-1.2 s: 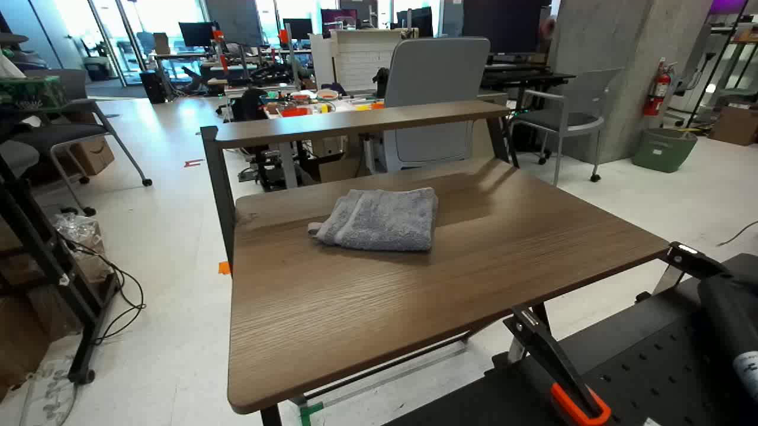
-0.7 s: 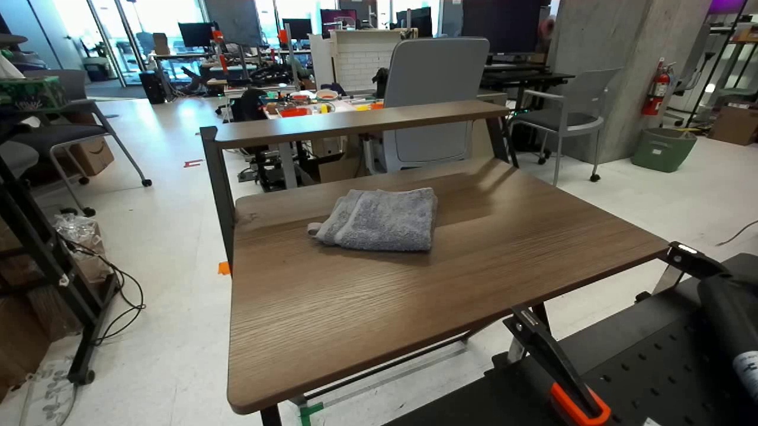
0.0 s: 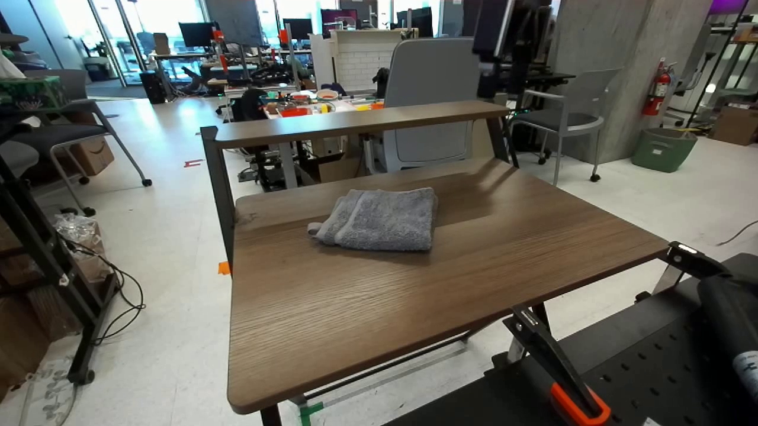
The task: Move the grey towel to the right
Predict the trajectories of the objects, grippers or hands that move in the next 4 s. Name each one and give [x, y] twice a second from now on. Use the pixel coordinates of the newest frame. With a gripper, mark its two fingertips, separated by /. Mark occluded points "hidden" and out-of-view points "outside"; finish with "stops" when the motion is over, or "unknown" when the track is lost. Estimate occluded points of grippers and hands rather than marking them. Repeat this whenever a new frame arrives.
grey towel: [380, 220] [380, 220] [380, 220] [380, 220] [380, 221] [386, 220] [423, 220] [484, 222] [545, 225]
robot gripper: [486, 97]/[512, 88] [424, 151]/[453, 138] [396, 184]/[425, 167] [364, 211]/[394, 191] [348, 234]/[377, 209] [354, 240]/[382, 213] [389, 236]/[419, 212] [444, 232]/[478, 213] [498, 228]/[537, 214]

